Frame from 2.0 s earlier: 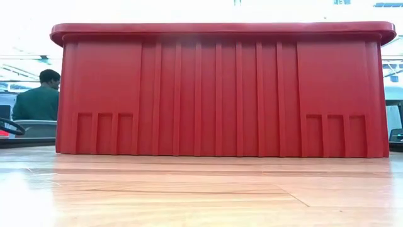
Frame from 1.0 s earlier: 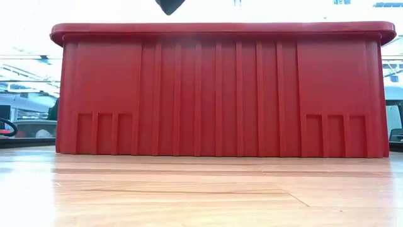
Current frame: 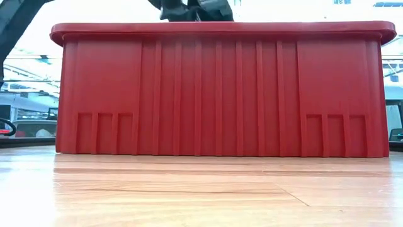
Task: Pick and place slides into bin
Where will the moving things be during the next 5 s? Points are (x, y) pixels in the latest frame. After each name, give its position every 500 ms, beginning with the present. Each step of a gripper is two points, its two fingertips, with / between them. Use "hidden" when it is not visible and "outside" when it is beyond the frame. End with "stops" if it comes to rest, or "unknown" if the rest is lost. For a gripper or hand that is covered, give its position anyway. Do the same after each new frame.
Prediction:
left gripper: (184, 98)/(193, 96) (178, 120)/(187, 116) (176, 132)/(184, 128) (177, 134)/(182, 131) (178, 129)/(181, 127) (180, 110)/(184, 109) (191, 80)/(195, 79) outside outside outside outside

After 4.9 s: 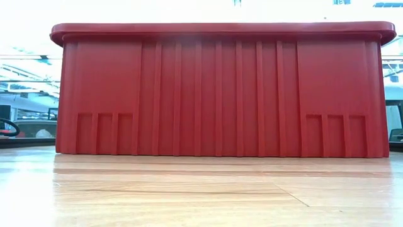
left gripper: outside outside outside outside outside outside outside (82, 0)/(85, 1) (85, 1)/(89, 11) (88, 5)/(94, 22) (90, 15)/(95, 32)

